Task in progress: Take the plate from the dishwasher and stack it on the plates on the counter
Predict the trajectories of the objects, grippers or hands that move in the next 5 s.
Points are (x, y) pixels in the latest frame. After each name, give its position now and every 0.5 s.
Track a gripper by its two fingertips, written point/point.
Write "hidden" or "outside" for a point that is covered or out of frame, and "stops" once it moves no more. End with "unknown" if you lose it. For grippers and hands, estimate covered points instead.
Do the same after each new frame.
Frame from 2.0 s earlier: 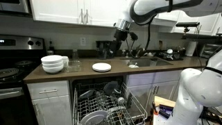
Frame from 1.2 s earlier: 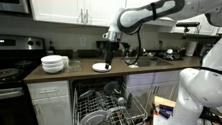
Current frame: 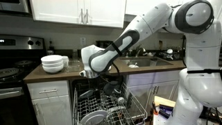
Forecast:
white plate: (94, 120) (94, 120) (94, 120) (94, 119) (94, 118) (94, 117) (94, 116) (94, 116) (93, 113) (94, 114) (94, 118)
gripper: (98, 95)/(99, 102) (97, 101)/(99, 109) (96, 101)/(98, 110) (92, 104)/(94, 113) (93, 110)/(94, 116) (93, 110)/(94, 114) (95, 109)/(95, 110) (95, 109)/(95, 110) (95, 105)/(95, 106) (97, 106)/(97, 106) (97, 107)/(98, 109)

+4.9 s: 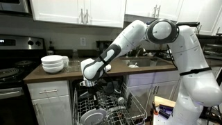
gripper: (97, 107)/(98, 109) (97, 105)/(98, 110) (95, 107)/(96, 111) (93, 110)/(94, 114) (93, 114)/(94, 115) (94, 112)/(95, 113) (97, 107)/(98, 108) (101, 98)/(101, 98) (97, 98)/(99, 100) (95, 100)/(97, 105) (95, 104)/(98, 110)

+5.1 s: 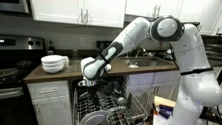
white plate: (94, 120) (94, 120) (94, 120) (94, 117) (94, 116) (94, 115) (96, 111) (96, 106) (96, 100) (97, 94) (98, 90)
gripper: (95, 105)/(98, 110) (95, 106)/(97, 112) (95, 108)/(97, 113) (94, 110)/(95, 112) (94, 111)/(94, 111) (95, 111)/(95, 111) (97, 104)/(97, 105) (97, 99)/(97, 99) (96, 94)/(96, 94) (98, 89)/(99, 89) (100, 86)/(100, 86)

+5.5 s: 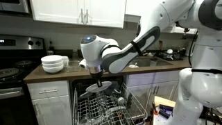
gripper: (99, 85)/(100, 86) (100, 86)/(100, 87) (97, 84)/(97, 85) (97, 78)/(96, 79) (101, 74)/(101, 75) (102, 74)/(102, 75) (104, 74)/(104, 75) (104, 69)/(104, 70) (104, 66)/(104, 67) (105, 67)/(105, 68) (105, 69)/(105, 70)

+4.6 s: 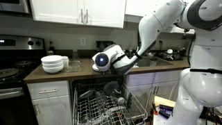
gripper: (105, 68)/(105, 68) (105, 69)/(105, 70) (103, 68)/(103, 69) (102, 68)/(101, 68) (101, 67)/(101, 67) (101, 66)/(101, 68) (101, 65)/(101, 69) (102, 65)/(102, 69) (102, 65)/(101, 71) (102, 65)/(101, 72) (103, 65)/(103, 72)

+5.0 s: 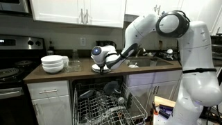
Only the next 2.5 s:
gripper: (103, 65)/(103, 72) (104, 65)/(104, 71) (104, 63)/(104, 70) (104, 62)/(103, 70) (104, 64)/(103, 71) (100, 62)/(99, 70)

